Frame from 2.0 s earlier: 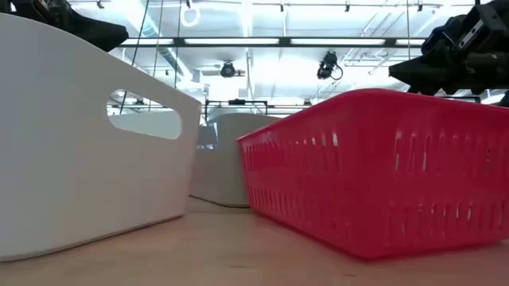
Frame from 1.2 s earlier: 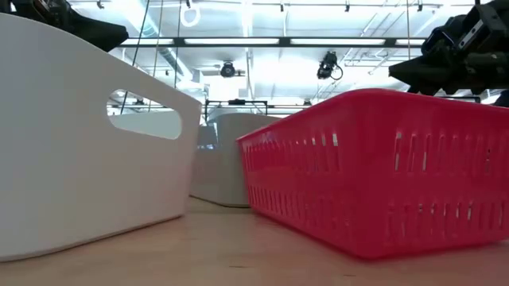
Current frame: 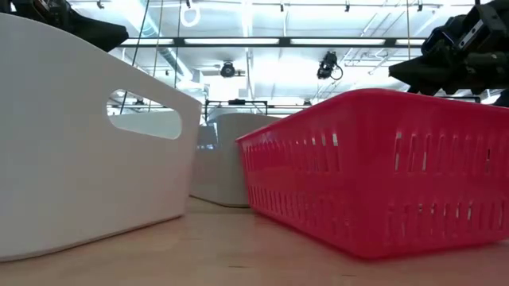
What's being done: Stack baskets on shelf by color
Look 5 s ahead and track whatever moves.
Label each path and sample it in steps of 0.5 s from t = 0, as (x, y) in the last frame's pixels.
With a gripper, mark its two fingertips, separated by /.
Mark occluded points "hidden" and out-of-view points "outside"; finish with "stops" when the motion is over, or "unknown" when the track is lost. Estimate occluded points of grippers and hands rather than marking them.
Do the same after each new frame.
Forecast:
white plastic bin with handles: (243, 160) (243, 160) (243, 160) (243, 160) (243, 160) (243, 160) (243, 160) (257, 131) (270, 101) (283, 71) (267, 51)
red slotted plastic basket: (380, 172) (380, 172) (380, 172) (380, 172) (380, 172) (380, 172) (380, 172) (384, 172) (388, 172) stops
robot's left gripper: (129, 37)/(127, 32) outside outside outside (216, 28)/(224, 12) (194, 99)/(203, 85) (196, 143)/(204, 135) (201, 168)/(211, 165) (203, 173)/(206, 172) (232, 122)/(233, 121) (225, 84)/(225, 84)
robot's right gripper: (386, 72)/(385, 73) (386, 72)/(385, 73) (384, 70)/(383, 71) (386, 32)/(385, 33) outside (383, 6)/(382, 8) (384, 1)/(383, 5) outside/(381, 7) outside/(381, 3) outside outside

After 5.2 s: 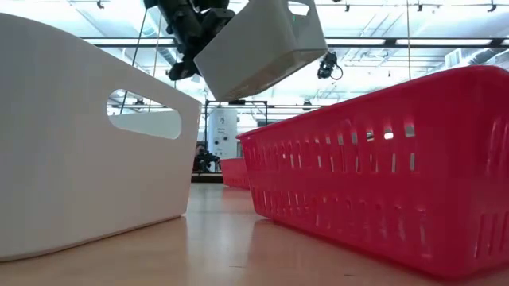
white plastic bin with handles: (261, 43) (258, 33) (288, 40) (318, 46) (348, 52) (388, 55) (431, 67) (433, 99) (421, 121) (418, 125) (418, 123)
robot's left gripper: (222, 87)/(223, 87) (218, 79)/(219, 78) (213, 76)/(214, 76) (229, 58)/(232, 55) (225, 51)/(232, 39) (223, 49)/(228, 39) (224, 45)/(227, 34) (221, 40)/(224, 29) stops
robot's right gripper: outside outside (303, 8)/(290, 26) (306, 35)/(304, 37) (342, 25)/(341, 26) (363, 9)/(365, 11) (395, 68)/(398, 68) (398, 112)/(401, 112) (393, 124)/(402, 126) (374, 119)/(397, 125) (371, 111)/(399, 122)

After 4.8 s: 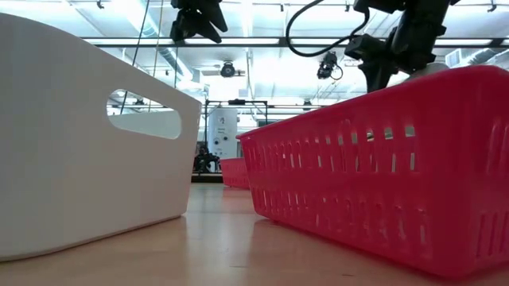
robot's left gripper: (220, 41)/(225, 30) (220, 40)/(225, 28) (220, 38)/(225, 26) (220, 38)/(225, 27) (220, 39)/(225, 27) (220, 39)/(225, 27) (220, 39)/(225, 27) (224, 37)/(229, 26) (220, 33)/(225, 21) (218, 35)/(223, 23) (228, 83)/(233, 78)
robot's right gripper: (371, 112)/(400, 122) (375, 111)/(402, 123) (387, 126)/(417, 131) (398, 116)/(421, 127) (425, 112)/(443, 124) (467, 118)/(484, 122) (473, 85)/(484, 93) outside outside (472, 84)/(485, 86) (379, 36)/(389, 53)

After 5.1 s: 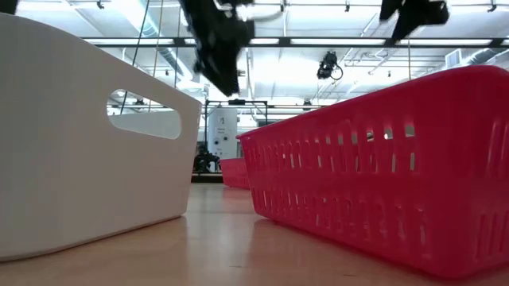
red slotted plastic basket: (251, 173) (251, 173) (250, 173) (243, 171) (254, 59) (257, 8) (270, 22) (281, 26) (291, 22) (300, 14) (311, 16)
robot's left gripper: (231, 99)/(237, 95) (252, 140)/(262, 139) (254, 174)/(264, 178) (226, 177)/(227, 177) (228, 24)/(227, 24) (198, 15)/(198, 15) (211, 37)/(210, 37) (220, 32)/(215, 33) (242, 1)/(230, 2) outside outside
robot's right gripper: (382, 23)/(393, 42) outside outside outside outside/(423, 4) outside/(357, 11) (309, 8)/(328, 29) (319, 35)/(332, 49) (325, 45)/(326, 46) (336, 37)/(336, 37) (361, 24)/(361, 24)

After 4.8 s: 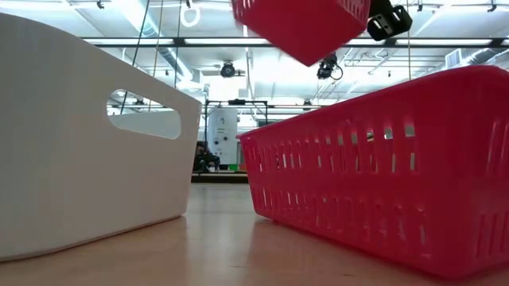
red slotted plastic basket: (302, 17) (324, 14) (333, 12) (323, 12) (285, 6) (301, 36) (341, 17) (396, 2) (464, 0) (503, 16) hidden
robot's right gripper: (350, 34)/(350, 34) outside (409, 1)/(410, 1) (371, 20)/(371, 21) (319, 24)/(320, 24) (326, 48)/(326, 49) (377, 37)/(377, 37) outside outside outside outside

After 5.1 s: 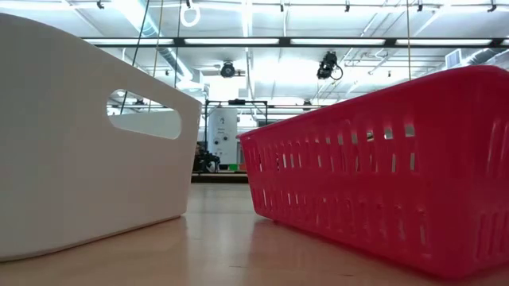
robot's right gripper: outside outside outside outside outside outside outside outside outside outside (426, 17)/(421, 34)

